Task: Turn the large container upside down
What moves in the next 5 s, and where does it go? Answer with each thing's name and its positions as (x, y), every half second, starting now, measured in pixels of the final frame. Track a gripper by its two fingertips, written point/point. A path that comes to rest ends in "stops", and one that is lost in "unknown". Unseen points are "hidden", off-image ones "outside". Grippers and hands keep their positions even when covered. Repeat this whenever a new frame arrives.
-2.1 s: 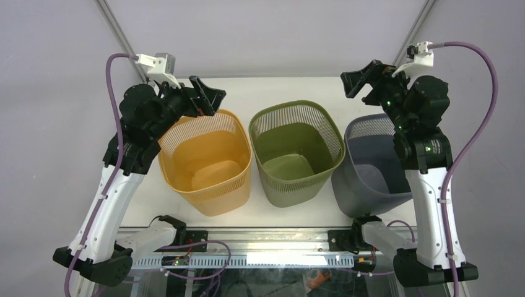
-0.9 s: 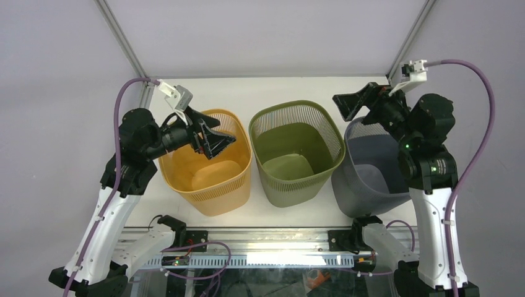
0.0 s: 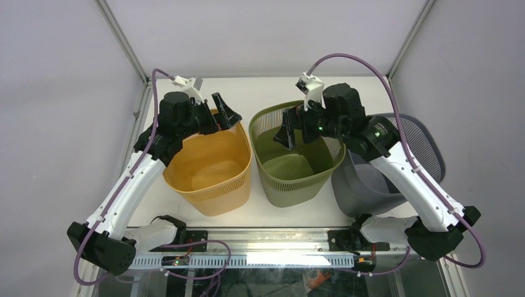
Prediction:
yellow plastic basket: (205, 162) (207, 139) (208, 138) (202, 133) (211, 117) (234, 92) (246, 94) (259, 96) (261, 100) (262, 103) (256, 107)
gray plastic basket: (387, 164) (387, 164) (387, 164) (387, 164) (387, 164) (387, 163) (386, 158) (384, 152) stops
robot's left gripper: (220, 121)/(240, 116) (210, 82)/(232, 73) (211, 85)/(235, 83) (234, 104)/(247, 101) (227, 97)/(228, 97) (233, 58)/(233, 58) (238, 62)/(238, 62) (237, 71)/(237, 71) (234, 78)/(235, 76) (225, 87)/(232, 82) (226, 85)/(226, 84)
robot's right gripper: (274, 137)/(295, 126) (275, 134)/(297, 123) (276, 129)/(298, 119) (271, 130)/(293, 121) (271, 129)/(294, 119) (273, 128)/(296, 119) (288, 94)/(313, 92) (309, 60)/(331, 69) (308, 71)/(327, 81) (307, 72)/(327, 81) (295, 78)/(318, 85)

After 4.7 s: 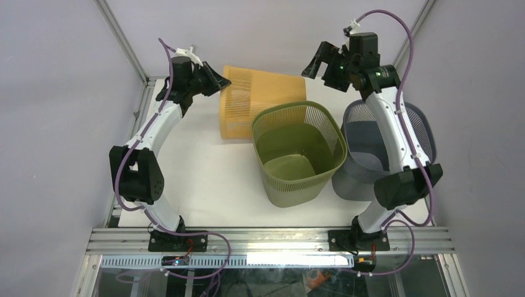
yellow plastic basket: (262, 103) (254, 109) (256, 103) (258, 98) (260, 97) (258, 101) (258, 103) (258, 103) (258, 103) (267, 100) (278, 96)
green plastic basket: (299, 153) (299, 153) (299, 153) (299, 153) (299, 154) (299, 160) (299, 164) stops
gray plastic basket: (383, 148) (383, 148) (383, 148) (382, 147) (382, 144) (391, 147) (398, 149) stops
robot's left gripper: (227, 83)/(228, 82) (220, 89)/(220, 88) (200, 102)/(199, 102) (216, 87)/(216, 87) (224, 80)/(224, 80) (222, 84)/(222, 83) (223, 83)/(223, 83) (223, 83)/(223, 83) (224, 84)/(224, 83) (235, 79)/(235, 79) (243, 76)/(243, 75)
robot's right gripper: (303, 74)/(324, 83) (298, 76)/(321, 84) (299, 77)/(320, 86) (296, 78)/(317, 86) (283, 72)/(306, 81) (313, 98)/(336, 112) (307, 96)/(330, 108) (290, 82)/(311, 92) (280, 86)/(298, 97) (291, 81)/(310, 93) (294, 70)/(314, 81)

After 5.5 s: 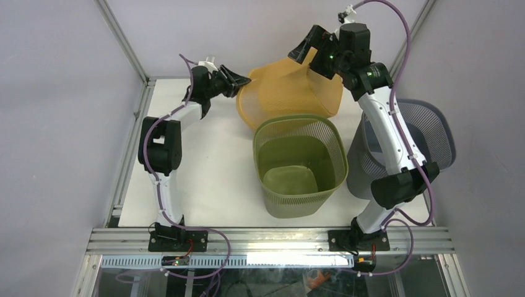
yellow plastic basket: (290, 92) (304, 100) (309, 103) (299, 102) (256, 100) (232, 99) (232, 99) (217, 98) (182, 94) (161, 93) (154, 94)
green plastic basket: (299, 164) (299, 164) (299, 164) (299, 164) (294, 161) (291, 159) (291, 159) (288, 154) (281, 141) (272, 126) (266, 114)
robot's left gripper: (249, 85)/(251, 81) (256, 115)/(267, 106) (231, 87)/(244, 79) (227, 79)/(241, 73) (224, 70)/(239, 64) (245, 58)/(260, 60) (278, 74)/(293, 74) (239, 61)/(258, 59) (201, 56)/(223, 51) (183, 58)/(205, 51) (191, 54)/(213, 46)
robot's right gripper: (289, 55)/(309, 66) (262, 68)/(281, 76) (327, 60)/(351, 71) (325, 90)/(342, 95) (265, 73)/(275, 77) (260, 75)/(280, 80) (331, 100)/(357, 101) (324, 142)/(346, 142) (322, 143)/(322, 143) (306, 108)/(306, 108) (296, 88)/(324, 90)

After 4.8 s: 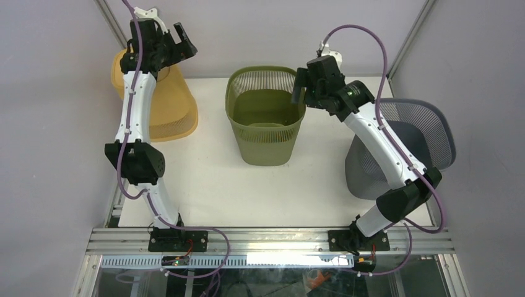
yellow plastic basket: (154, 94) (154, 94) (154, 94) (154, 94) (142, 94) (140, 94) stops
green plastic basket: (266, 114) (266, 114) (272, 115) (285, 116) (221, 101) (225, 126) (239, 120) (245, 117) (248, 115) (249, 111) (242, 105)
robot's left gripper: (175, 58)/(196, 49) (221, 54)/(243, 50) (192, 54)/(212, 45) (177, 52)/(196, 41) (162, 38)/(181, 28) (179, 43)/(197, 36) (192, 85)/(213, 77) (180, 112)/(202, 102) (202, 119)/(218, 108) (206, 101)/(217, 89) (208, 79)/(216, 66)
robot's right gripper: (296, 96)/(322, 100) (263, 109)/(287, 92) (255, 132)/(262, 120) (261, 111)/(261, 111) (244, 71)/(244, 71) (249, 95)/(250, 95) (270, 90)/(270, 91) (277, 90)/(276, 90) (278, 89)/(278, 89) (284, 87)/(284, 87) (279, 87)/(278, 91)

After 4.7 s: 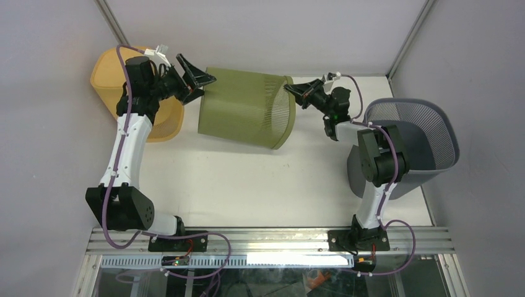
green plastic basket: (247, 107) (240, 103) (237, 107) (238, 113) (235, 111) (220, 97) (208, 85) stops
gray plastic basket: (402, 148) (403, 147) (403, 147) (403, 147) (403, 147) (403, 147) (403, 147) (403, 147) (392, 141) (361, 124) (310, 114)
robot's left gripper: (206, 91)/(216, 78) (214, 71)/(221, 60) (240, 73)/(247, 63) (246, 72)/(254, 62) (245, 61)/(255, 60) (232, 64)/(244, 70) (239, 73)/(251, 79) (282, 104)/(297, 112) (277, 117)/(294, 123) (274, 124)/(292, 128) (235, 73)/(254, 72)
robot's right gripper: (284, 86)/(284, 87) (275, 88)/(275, 94) (268, 103)/(278, 117) (277, 105)/(295, 113) (258, 150)/(275, 142) (232, 115)/(250, 108) (264, 102)/(287, 98) (343, 98)/(375, 101) (352, 130)/(365, 130) (339, 116)/(339, 116) (293, 79)/(293, 79)

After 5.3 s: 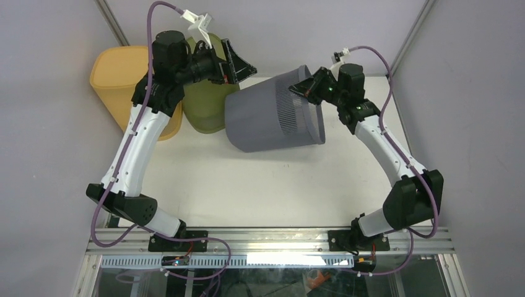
gray plastic basket: (276, 112) (285, 132) (288, 133) (290, 134) (292, 134) (297, 133) (297, 133) (299, 132) (300, 127) (299, 115) (302, 122)
robot's left gripper: (238, 68)/(256, 69) (246, 83)/(262, 83) (243, 101)/(260, 99) (241, 115)/(260, 113) (249, 115)/(267, 111) (276, 93)/(289, 90) (251, 102)/(269, 98) (257, 111)/(273, 107) (261, 102)/(275, 95) (269, 75)/(279, 69) (313, 99)/(319, 94)
robot's right gripper: (290, 87)/(291, 87) (312, 107)/(316, 113) (326, 119)/(344, 128) (331, 122)/(347, 128) (337, 120)/(351, 125) (334, 122)/(347, 127) (338, 123)/(348, 126) (339, 123)/(344, 125) (341, 121)/(345, 123) (337, 126)/(341, 128) (325, 147)/(334, 155)

